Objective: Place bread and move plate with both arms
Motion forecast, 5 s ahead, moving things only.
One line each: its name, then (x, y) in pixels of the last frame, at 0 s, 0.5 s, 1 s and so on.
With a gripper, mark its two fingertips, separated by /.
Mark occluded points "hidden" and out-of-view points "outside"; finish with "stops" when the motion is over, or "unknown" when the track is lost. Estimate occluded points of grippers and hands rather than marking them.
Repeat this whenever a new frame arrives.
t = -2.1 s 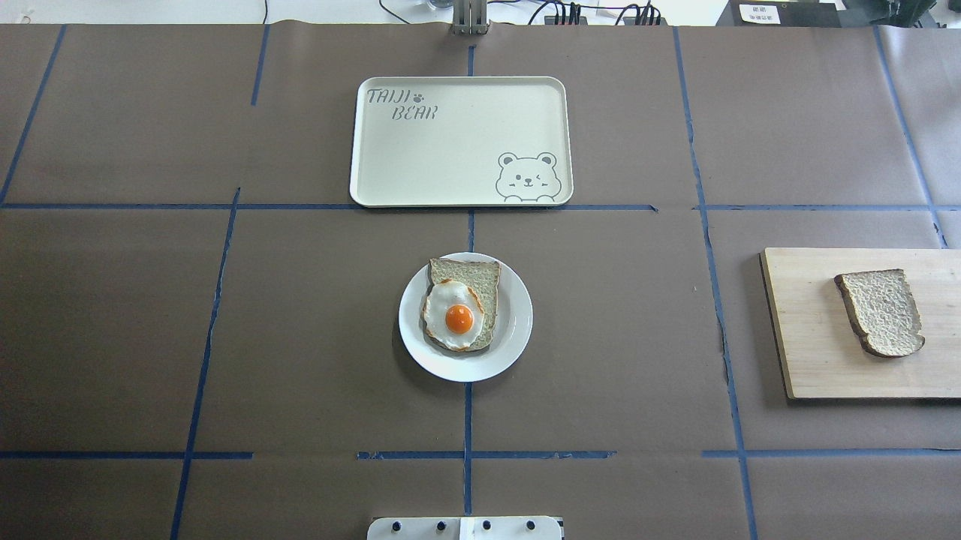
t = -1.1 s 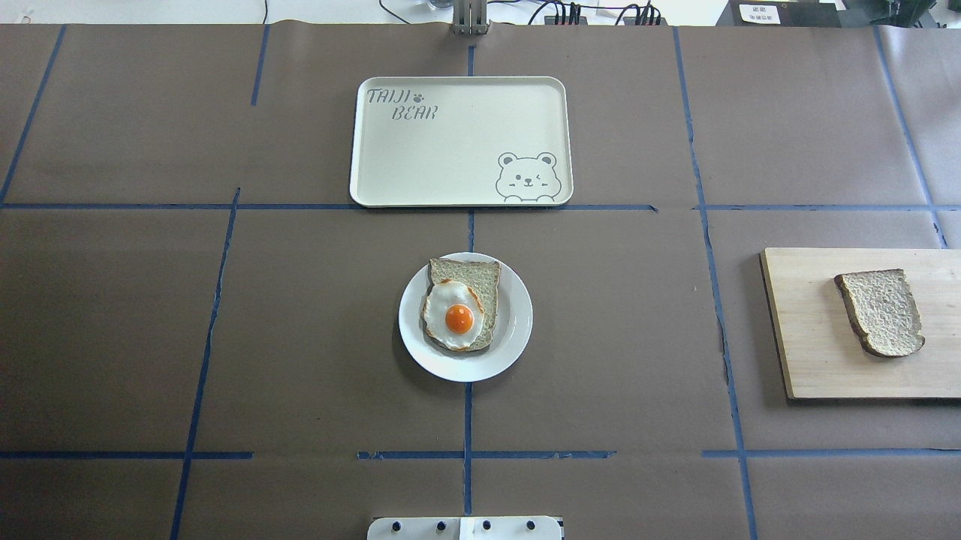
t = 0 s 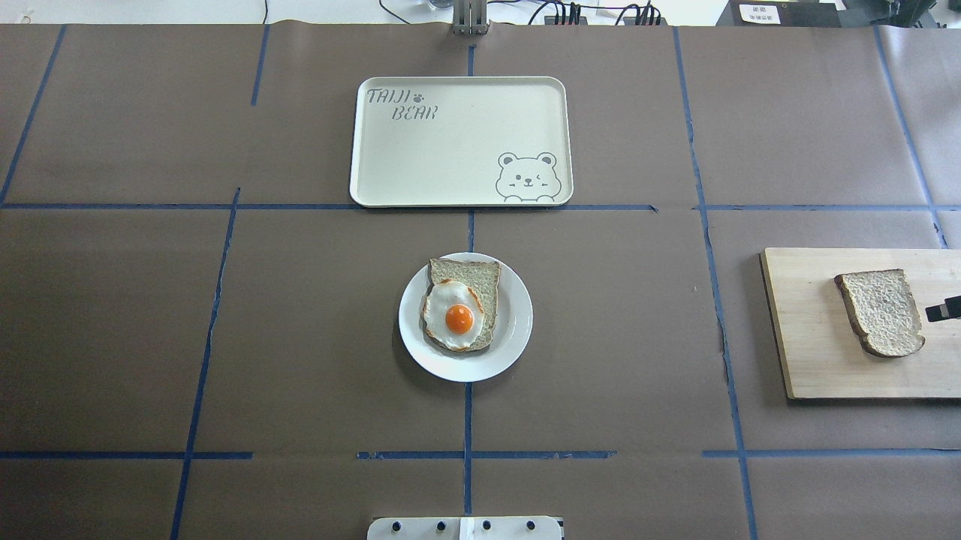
bread slice: (880, 312) (880, 312) (880, 312) (877, 312) (866, 308) (844, 296) (822, 285) (762, 240) (599, 217) (513, 245) (455, 293)
robot's right gripper: (925, 316)/outside (903, 323)/(939, 324) (894, 324)/(925, 325) (897, 325)/(915, 326) (904, 325)/(906, 325) (892, 320)/(894, 320) (864, 290)/(865, 290) (786, 232)/(787, 232) (613, 228)/(615, 228) (507, 274)/(509, 275) (481, 307)/(483, 308)

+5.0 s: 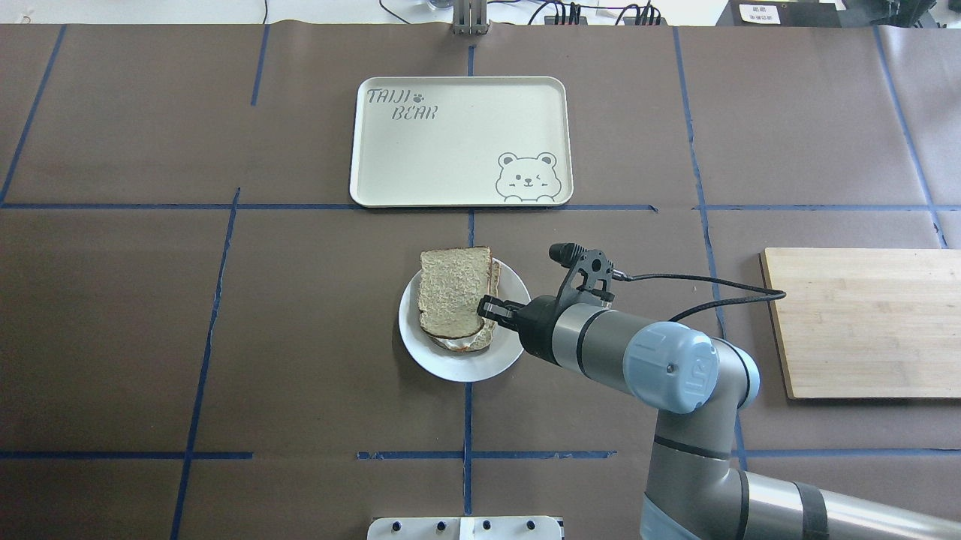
robot's left gripper: outside outside outside outside outside outside outside outside outside (47, 188)/(87, 196) (173, 243)/(208, 242)
robot's right gripper: (481, 307)/(483, 308) (482, 319)/(484, 320) (491, 322)/(492, 323) (479, 314)/(509, 323) (533, 252)/(589, 272) (662, 194)/(724, 199) (841, 190)/(898, 174) outside outside stops

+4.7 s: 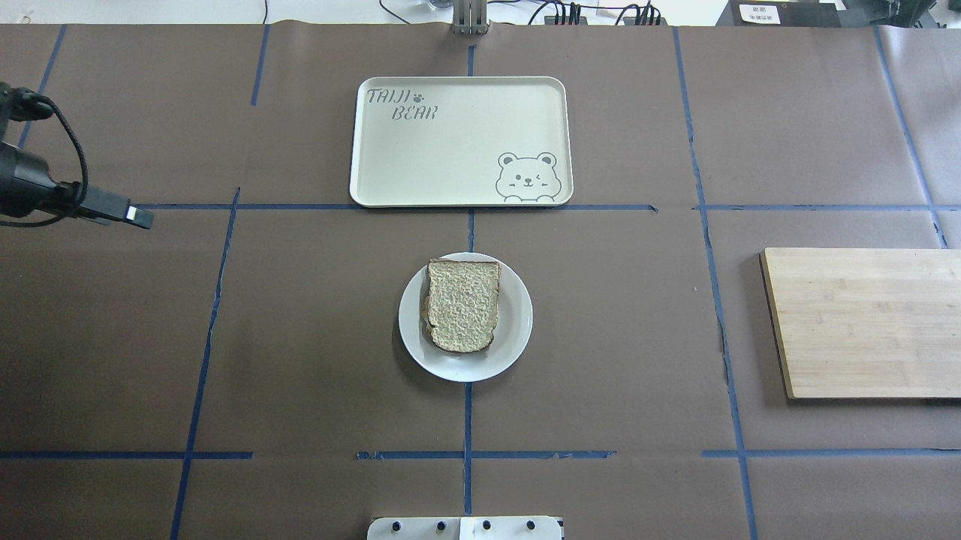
bread slice: (463, 306) (463, 306) (463, 306) (463, 306) (463, 306) (463, 306) (467, 305) (482, 300) (487, 301) (492, 303) (499, 294)
white plate with egg toast: (466, 316) (466, 316) (466, 316) (466, 316) (466, 316) (466, 316) (469, 316) (482, 312) (484, 313) (486, 313) (489, 306)
robot's left gripper: (113, 219)/(149, 221) (213, 252)/(250, 247) (319, 287)/(354, 274) (388, 317)/(422, 301) (399, 326)/(431, 309) (403, 327)/(435, 311) (412, 324)/(435, 312) (423, 320)/(431, 315) (426, 319)/(428, 318) (429, 319)/(431, 318) (433, 313)/(434, 312)

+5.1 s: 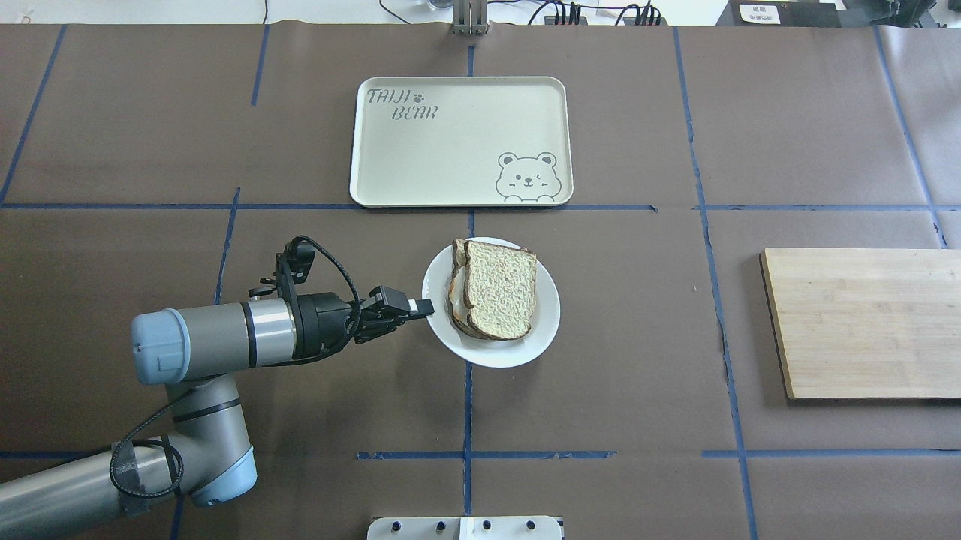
bread slice: (500, 289) (487, 244) (453, 154) (444, 121) (456, 117) stops
white plate with egg toast: (491, 301) (480, 258) (448, 170) (439, 136) (450, 132) stops
robot's left gripper: (432, 308)/(433, 307) (417, 256)/(418, 254) (398, 188)/(399, 185) (392, 151)/(393, 149) (410, 148)/(413, 142) (398, 158)/(411, 132) (336, 160)/(370, 128) (228, 149)/(278, 137) (74, 148)/(137, 165) outside outside

